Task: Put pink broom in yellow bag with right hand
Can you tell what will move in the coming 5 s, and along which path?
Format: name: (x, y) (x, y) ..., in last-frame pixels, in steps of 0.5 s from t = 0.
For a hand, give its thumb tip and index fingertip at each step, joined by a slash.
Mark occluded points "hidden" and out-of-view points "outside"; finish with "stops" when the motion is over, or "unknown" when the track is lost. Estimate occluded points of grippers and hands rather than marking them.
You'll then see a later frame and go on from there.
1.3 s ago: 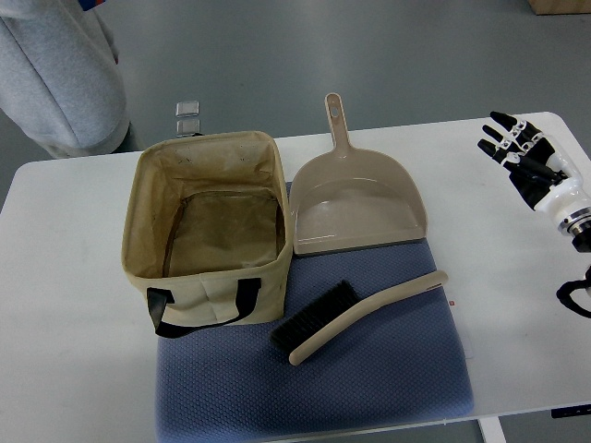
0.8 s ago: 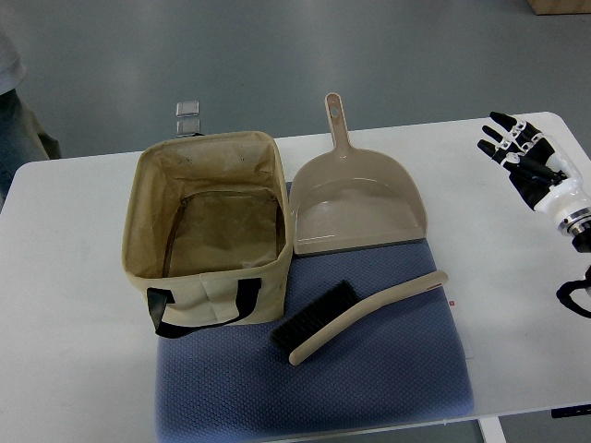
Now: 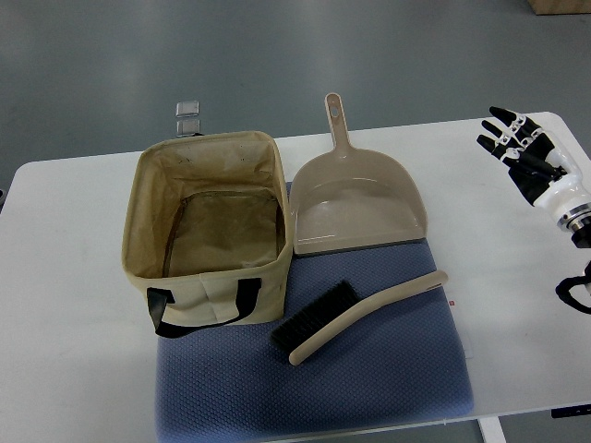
pink hand broom with black bristles: (349, 315) (349, 315) (349, 315) (349, 315) (349, 315) (349, 315) (349, 315) (344, 314) (352, 279) (406, 177) (334, 99)
white and black robot hand: (504, 161)/(478, 139) (499, 152)/(472, 129) (445, 173)/(442, 143) (419, 213)/(408, 178) (403, 256)/(373, 218) (396, 304)/(361, 275) (394, 310)/(360, 290) (389, 299)/(365, 286) (398, 256)/(380, 246) (457, 165)/(441, 154) (391, 71)/(371, 63)

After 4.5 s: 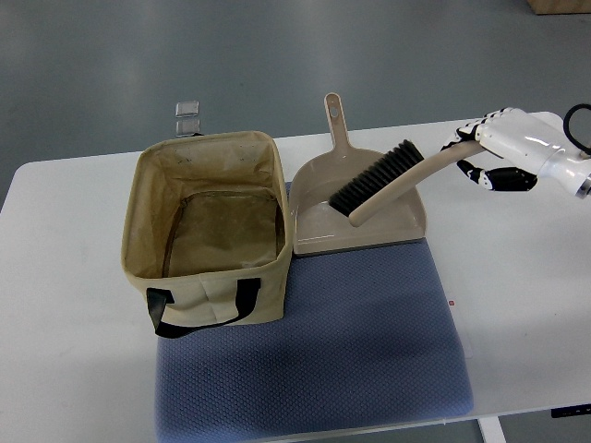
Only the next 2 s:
pink hand broom with black bristles: (406, 175) (333, 98) (276, 161) (241, 199) (240, 199)
white and black robot hand: (458, 163)/(442, 152) (390, 70)/(370, 62) (371, 95)/(347, 64) (390, 115)/(362, 76) (465, 128)/(438, 103)

